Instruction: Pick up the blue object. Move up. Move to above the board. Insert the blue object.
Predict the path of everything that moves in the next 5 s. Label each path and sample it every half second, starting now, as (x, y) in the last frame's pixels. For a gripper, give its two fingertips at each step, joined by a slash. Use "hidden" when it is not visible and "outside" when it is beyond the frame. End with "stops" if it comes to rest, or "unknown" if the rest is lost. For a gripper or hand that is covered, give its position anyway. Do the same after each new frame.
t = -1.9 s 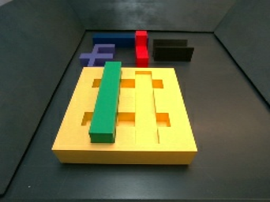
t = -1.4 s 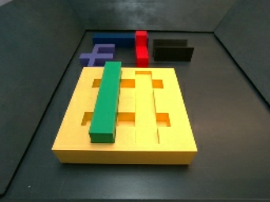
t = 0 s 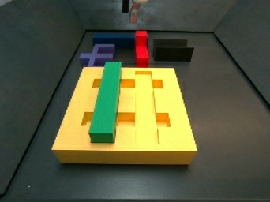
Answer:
long blue rectangular bar: (121, 40) (121, 40) (121, 40) (121, 40) (121, 40) (121, 40) (121, 40) (120, 39) (121, 37) (121, 35) (120, 25)
robot gripper: (133, 23)/(125, 12) (124, 29)/(121, 18) (120, 35)/(120, 24) (122, 37)/(122, 27) (122, 39)/(123, 30) (123, 41)/(123, 33) (122, 42)/(123, 35) (121, 40)/(121, 35) (121, 38)/(122, 33) (121, 36)/(121, 32) (120, 26)/(119, 21)

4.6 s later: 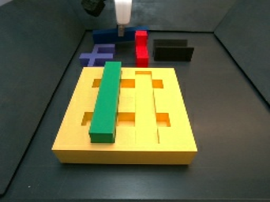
long blue rectangular bar: (121, 35) (120, 23) hidden hidden hidden hidden hidden hidden (126, 8) (139, 47) (149, 83)
robot gripper: (121, 36)/(121, 31) (120, 23)/(119, 19) outside outside outside outside outside outside outside outside (161, 75)/(135, 75)

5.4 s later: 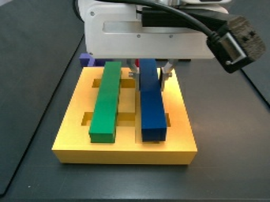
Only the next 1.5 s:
long blue rectangular bar: (151, 96) (145, 96) (147, 99) (148, 99)
robot gripper: (162, 91)/(138, 90) (156, 91)/(132, 90) (157, 94)/(134, 94) (158, 94)/(135, 94)

